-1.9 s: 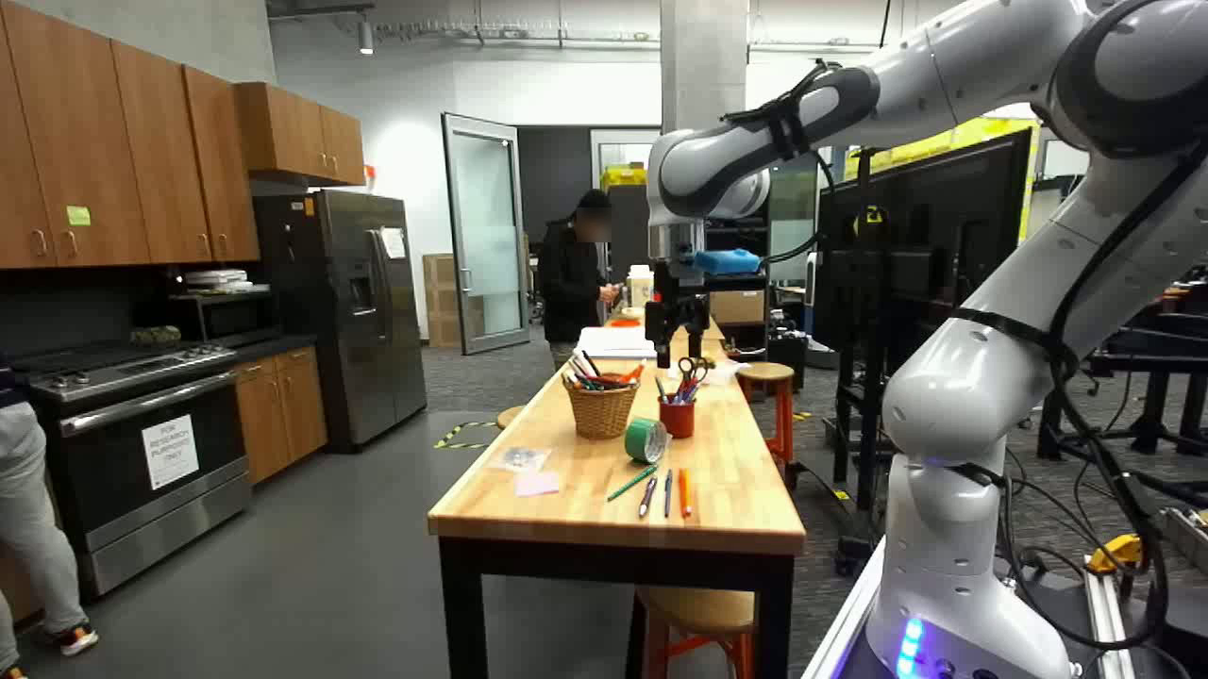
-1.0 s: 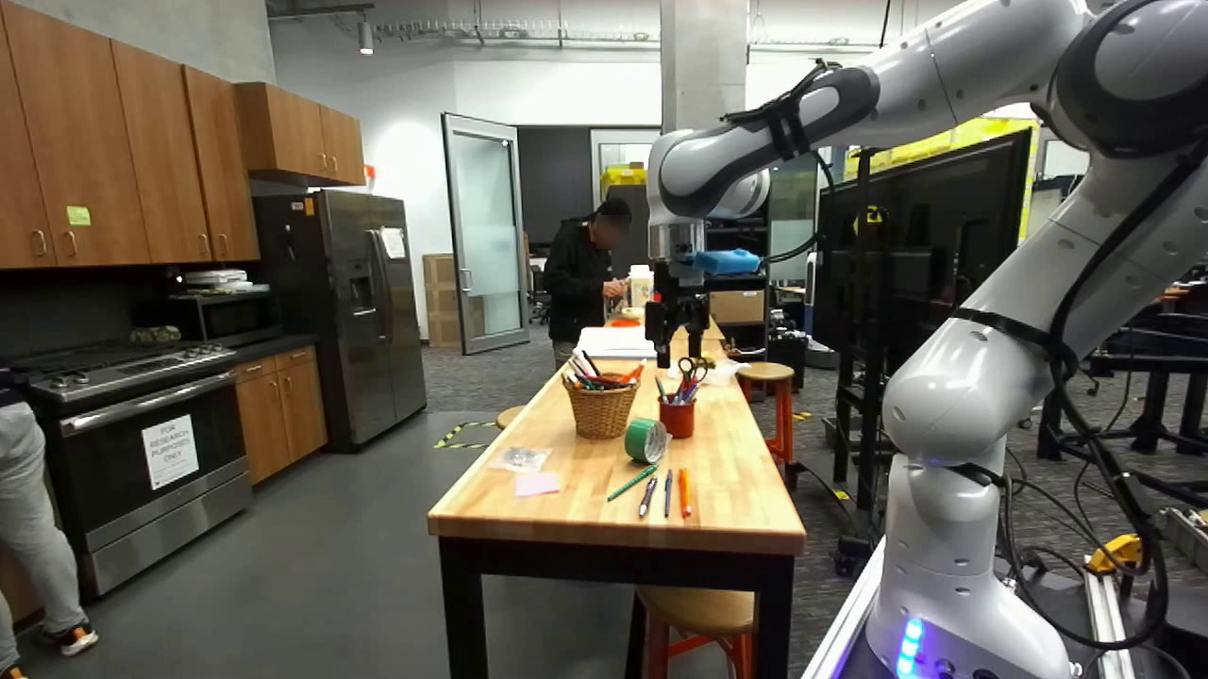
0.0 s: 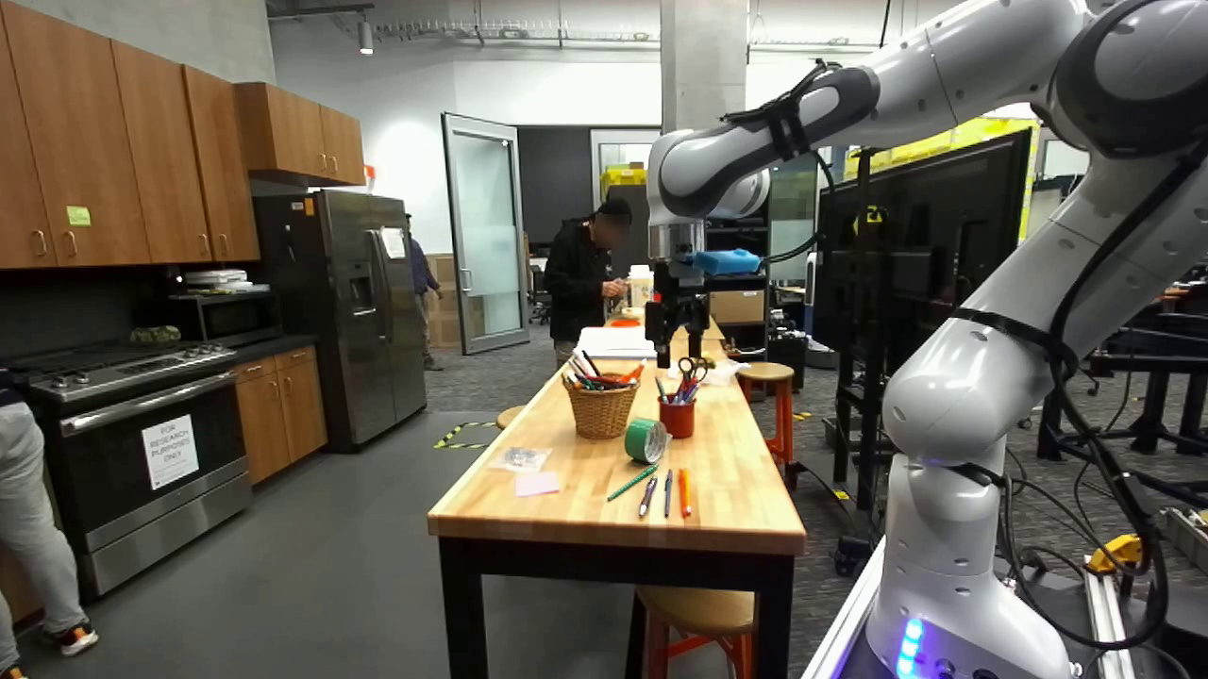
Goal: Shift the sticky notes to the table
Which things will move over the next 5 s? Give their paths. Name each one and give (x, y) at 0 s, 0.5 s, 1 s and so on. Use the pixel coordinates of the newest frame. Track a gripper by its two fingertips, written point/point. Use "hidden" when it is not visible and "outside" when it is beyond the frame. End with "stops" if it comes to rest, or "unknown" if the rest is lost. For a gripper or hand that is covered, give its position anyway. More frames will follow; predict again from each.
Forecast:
gripper: (693, 360)/(665, 370) (691, 360)/(662, 371) (670, 356)/(644, 371) (655, 346)/(630, 363) (651, 345)/(626, 362) (651, 345)/(626, 362) (648, 346)/(623, 363) (624, 345)/(592, 360) (616, 337)/(579, 354) (612, 340)/(574, 357) (596, 351)/(558, 365)

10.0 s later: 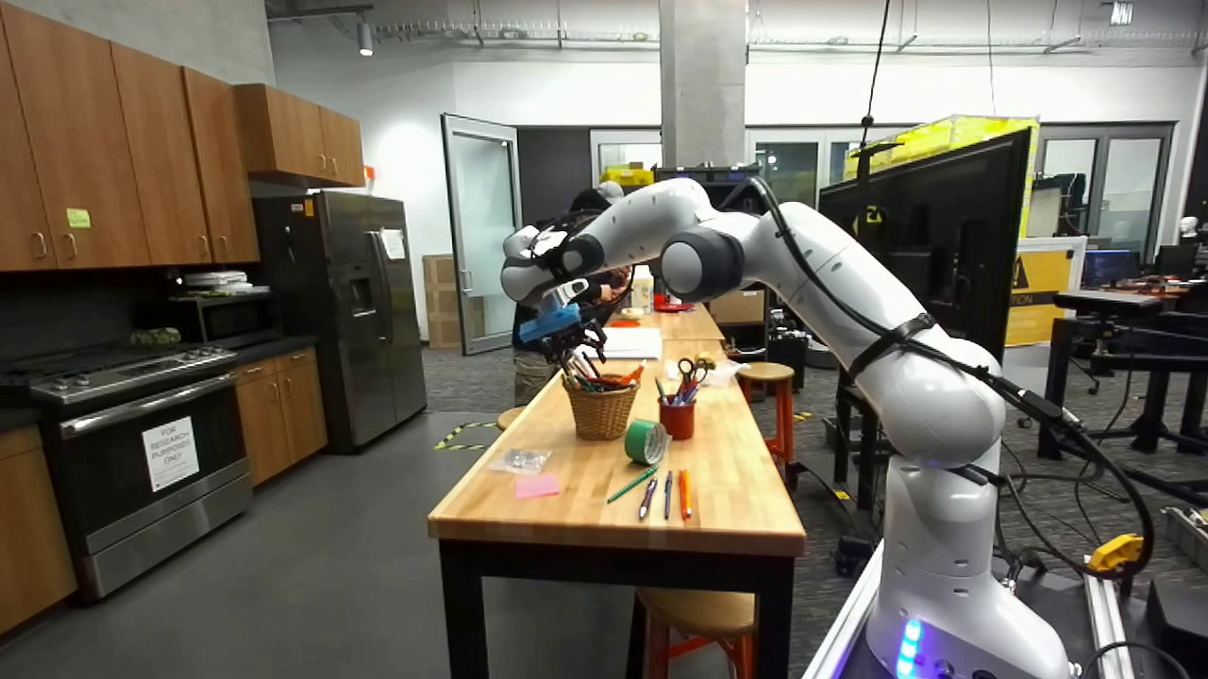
yellow sticky note pad: (583, 381) (583, 381) (585, 381) (585, 381) (583, 381) (582, 379) (574, 367) (564, 352) (560, 353) (566, 374) (584, 394)
gripper: (605, 360)/(573, 371) (603, 363)/(577, 373) (593, 369)/(582, 374) (592, 370)/(580, 374) (585, 374)/(582, 375) (583, 372)/(579, 374) (576, 359)/(572, 360) (566, 339)/(563, 340) (561, 335)/(557, 336) (571, 360)/(567, 361) (590, 381)/(587, 383)

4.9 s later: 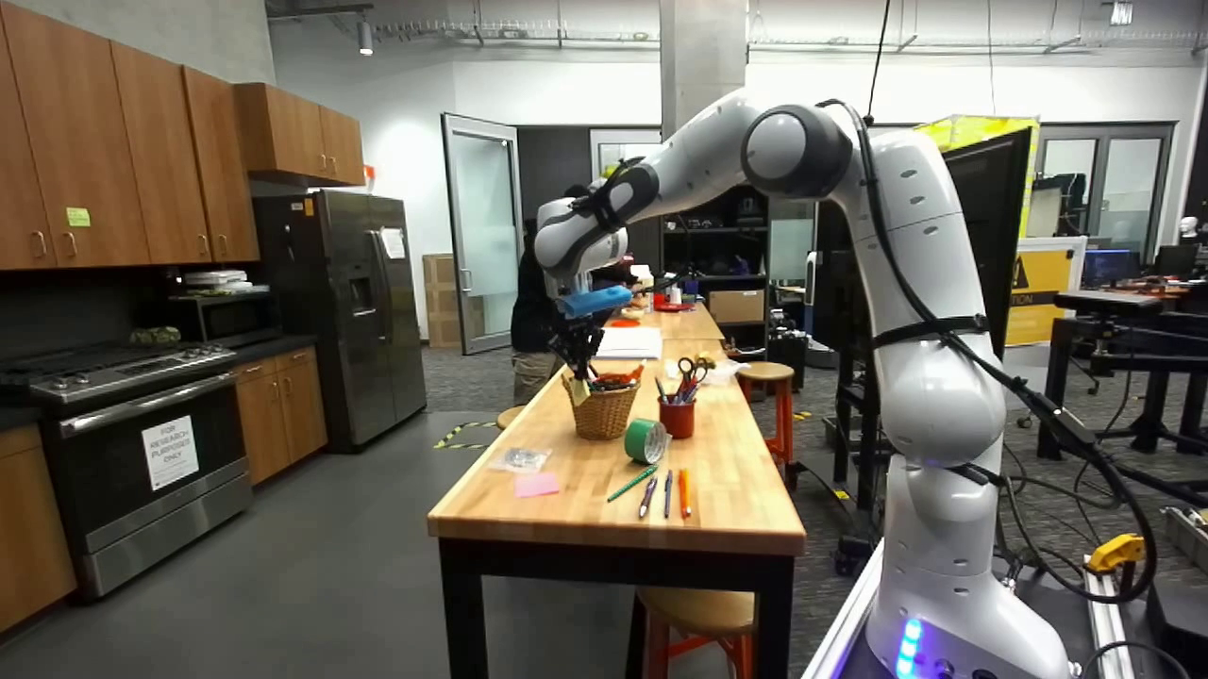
yellow sticky note pad: (579, 390) (595, 405) (604, 422) (607, 431) (610, 436) (606, 450) (595, 465) (585, 470) (570, 474) (542, 480) (520, 475)
gripper: (585, 377)/(582, 378) (600, 390)/(597, 391) (608, 406)/(606, 408) (611, 415)/(609, 417) (616, 419)/(614, 421) (613, 435)/(611, 436) (599, 450)/(596, 451) (591, 453)/(587, 453) (579, 455)/(576, 455) (553, 464)/(550, 464) (528, 458)/(525, 458)

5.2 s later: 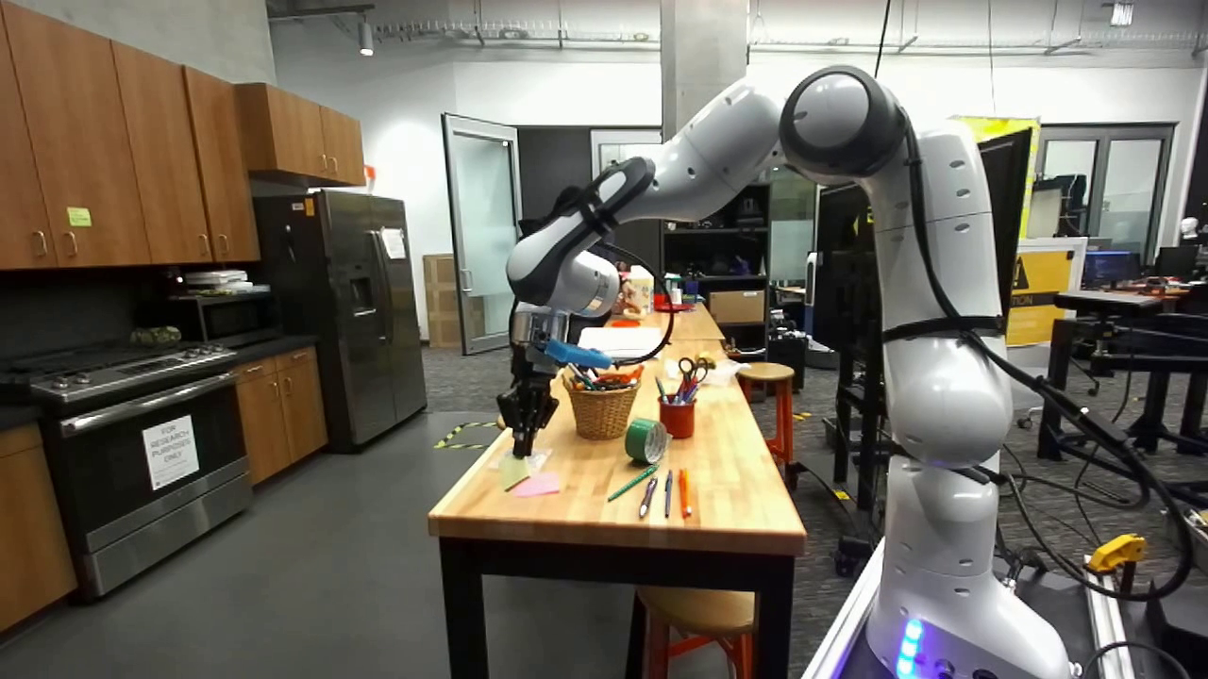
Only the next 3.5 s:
yellow sticky note pad: (513, 471) (520, 464) (528, 466) (540, 466) (549, 471) (558, 475) stops
gripper: (525, 456)/(521, 456) (530, 447)/(527, 448) (537, 450)/(534, 451) (550, 451)/(541, 453) (562, 443)/(537, 448) (581, 419)/(550, 429) (606, 396)/(578, 411) (623, 387)/(597, 404)

